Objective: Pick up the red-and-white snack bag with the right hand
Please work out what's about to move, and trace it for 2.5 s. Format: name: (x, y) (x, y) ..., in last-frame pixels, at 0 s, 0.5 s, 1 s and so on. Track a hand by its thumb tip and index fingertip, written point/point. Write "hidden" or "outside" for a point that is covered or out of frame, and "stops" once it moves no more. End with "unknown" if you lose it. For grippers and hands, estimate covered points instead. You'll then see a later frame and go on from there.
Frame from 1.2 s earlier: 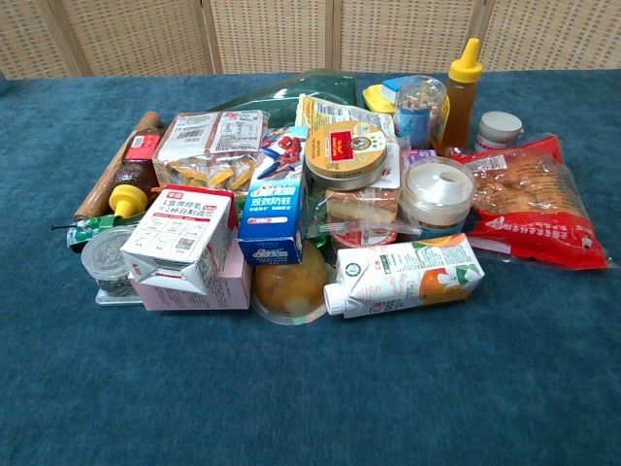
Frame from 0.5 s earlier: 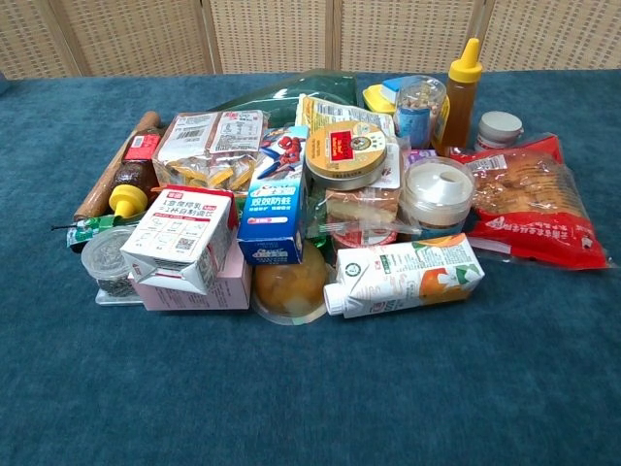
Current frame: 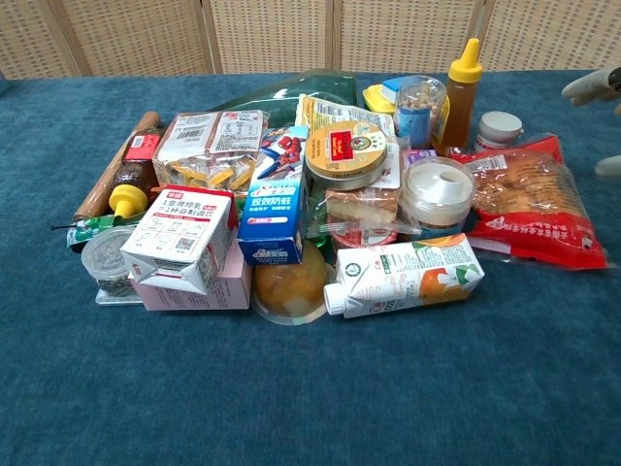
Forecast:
red-and-white snack bag: (531, 204) (531, 204) (531, 204) (533, 210) (558, 196) (593, 116)
right robot hand: (596, 170)/(563, 93) (552, 170)/(525, 105) (534, 176)/(512, 122) (534, 193)/(510, 135) (556, 187)/(533, 133) outside

